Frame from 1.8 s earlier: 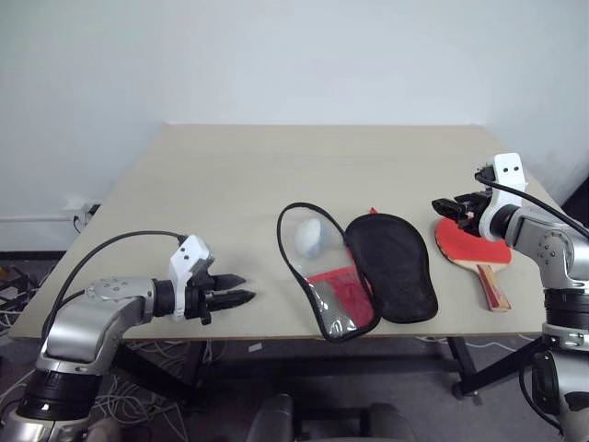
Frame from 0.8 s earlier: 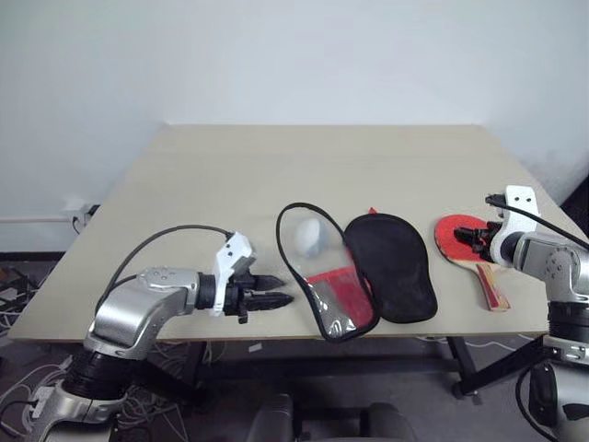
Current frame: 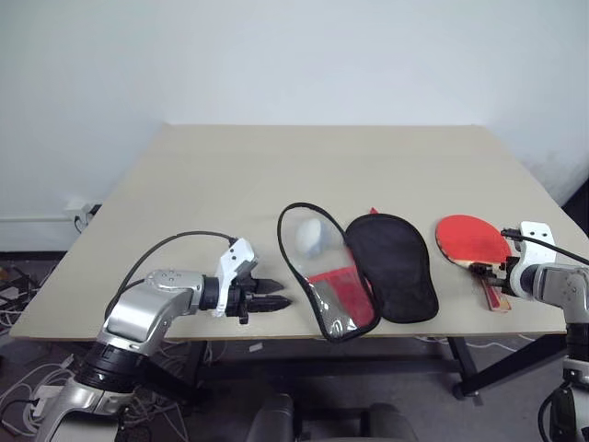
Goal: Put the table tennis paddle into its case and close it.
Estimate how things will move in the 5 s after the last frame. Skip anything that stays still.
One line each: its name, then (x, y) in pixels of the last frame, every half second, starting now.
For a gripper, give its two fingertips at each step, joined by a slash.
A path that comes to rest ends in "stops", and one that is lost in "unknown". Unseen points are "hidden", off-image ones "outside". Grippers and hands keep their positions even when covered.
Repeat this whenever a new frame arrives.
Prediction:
red table tennis paddle: (474, 254) (451, 245) (428, 235) (410, 235) (401, 248) (399, 250) (390, 250) (394, 256) (397, 261) stops
black and red paddle case: (357, 272) (357, 272) (357, 272) (358, 272) (360, 272) (360, 274) (362, 274) (363, 274) (363, 275) (379, 269) (396, 270)
left gripper: (293, 302)/(285, 286) (292, 299)/(284, 284) (291, 296)/(283, 281) (291, 294)/(283, 279) (292, 292)/(285, 277) (291, 290)/(283, 276) (291, 290)/(283, 276) (294, 293)/(287, 279) (297, 295)/(290, 281) (350, 287)/(344, 273) (390, 280)/(384, 267)
right gripper: (468, 268)/(490, 265) (449, 263)/(464, 258) (429, 258)/(439, 252) (413, 260)/(420, 253) (406, 272)/(412, 266) (404, 277)/(410, 271) (399, 279)/(405, 272) (407, 253)/(423, 248) (416, 227)/(441, 225) (438, 166)/(468, 167) (458, 151)/(488, 158)

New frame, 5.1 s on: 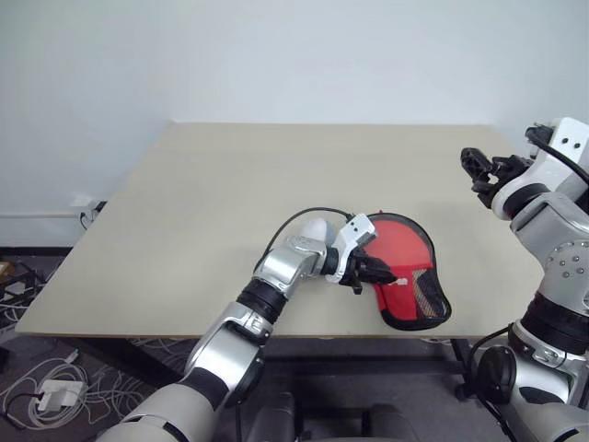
red table tennis paddle: (398, 262) (398, 262) (398, 262) (399, 262) (400, 262) (401, 262) (398, 275) (392, 290) (390, 296) stops
black and red paddle case: (399, 271) (399, 271) (400, 271) (401, 272) (402, 272) (403, 272) (400, 285) (394, 302) (391, 307) stops
blue and white plush zipper charm: (318, 238) (318, 238) (318, 238) (319, 238) (319, 239) (320, 239) (326, 239) stops
left gripper: (397, 279)/(390, 267) (377, 285)/(372, 275) (386, 280)/(380, 272) (394, 274)/(388, 268) (386, 276)/(381, 271) (380, 279)/(376, 273) (375, 294)/(370, 288) (367, 311)/(362, 305) (348, 297)/(344, 290) (332, 265)/(323, 257) (337, 252)/(322, 239)
right gripper: (462, 150)/(492, 158) (445, 175)/(473, 180) (444, 182)/(473, 187) (444, 188)/(472, 193) (447, 190)/(475, 196) (449, 190)/(477, 196) (444, 191)/(471, 198) (433, 193)/(460, 199) (409, 213)/(435, 212) (388, 238)/(410, 233) (382, 247)/(400, 241)

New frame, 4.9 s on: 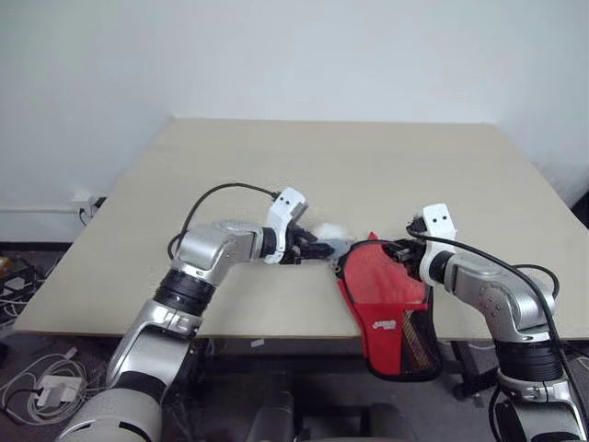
blue and white plush zipper charm: (329, 240) (329, 240) (329, 240) (330, 241) (332, 242) (335, 244) (333, 234) (346, 225) (369, 222) (388, 225) (389, 234)
left gripper: (335, 250)/(320, 239) (347, 258)/(331, 239) (359, 265)/(341, 238) (351, 245)/(331, 219) (350, 246)/(333, 225) (349, 247)/(335, 232) (340, 232)/(329, 222) (351, 221)/(341, 214) (375, 219)/(366, 213) (392, 224)/(384, 217) (393, 235)/(386, 223)
right gripper: (382, 247)/(399, 241) (384, 246)/(401, 241) (386, 245)/(402, 241) (384, 250)/(400, 245) (378, 259)/(392, 254) (372, 269)/(384, 263) (370, 272)/(382, 266) (369, 275)/(381, 268) (368, 277)/(380, 270) (365, 279)/(378, 272) (360, 284)/(373, 277)

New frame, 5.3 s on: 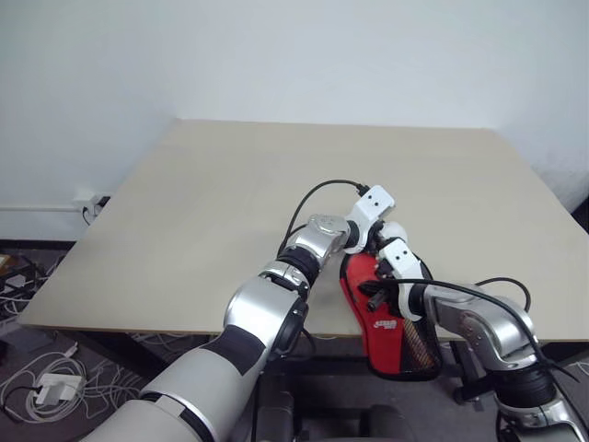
blue and white plush zipper charm: (390, 239) (387, 241) (388, 243) (388, 243) (387, 243) (379, 241) (378, 226) (417, 225) (468, 261) (477, 335) (479, 388)
left gripper: (394, 241)/(387, 227) (398, 218)/(384, 206) (364, 238)/(354, 223) (358, 273)/(350, 252) (386, 293)/(375, 268) (385, 293)/(375, 268) (386, 292)/(375, 267) (387, 292)/(376, 267) (391, 292)/(379, 268) (393, 293)/(381, 270) (396, 294)/(383, 272)
right gripper: (357, 287)/(370, 280) (356, 278)/(367, 272) (367, 244)/(387, 233) (375, 230)/(399, 217) (378, 241)/(397, 231) (373, 247)/(382, 240) (375, 230)/(384, 225) (409, 228)/(417, 222) (471, 265)/(477, 258) (487, 338)/(492, 329) (493, 395)/(496, 382)

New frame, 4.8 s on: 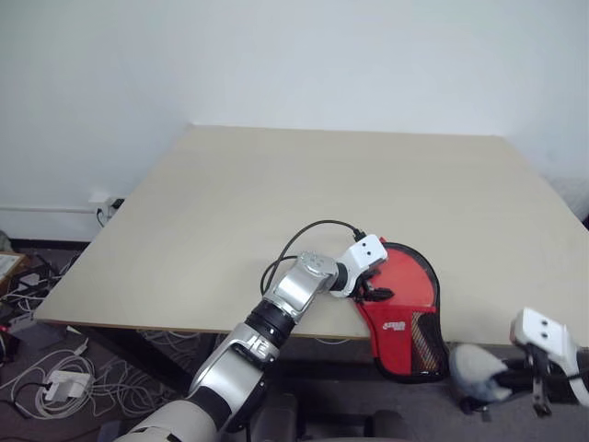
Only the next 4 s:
blue and white plush zipper charm: (480, 373) (479, 411) (415, 406) (364, 377) (349, 338) (372, 317) (387, 311) (389, 317) (389, 319)
left gripper: (395, 294)/(383, 272) (397, 295)/(384, 272) (397, 294)/(384, 271) (395, 293)/(383, 270) (394, 293)/(382, 269) (394, 293)/(382, 269) (393, 292)/(381, 269) (387, 282)/(374, 260) (349, 232)/(331, 209)
right gripper: (491, 378)/(493, 367) (497, 421)/(499, 405) (431, 413)/(432, 394) (381, 378)/(382, 361) (357, 339)/(362, 326) (379, 319)/(385, 302) (403, 311)/(410, 290) (420, 281)/(433, 260) (416, 263)/(431, 243)

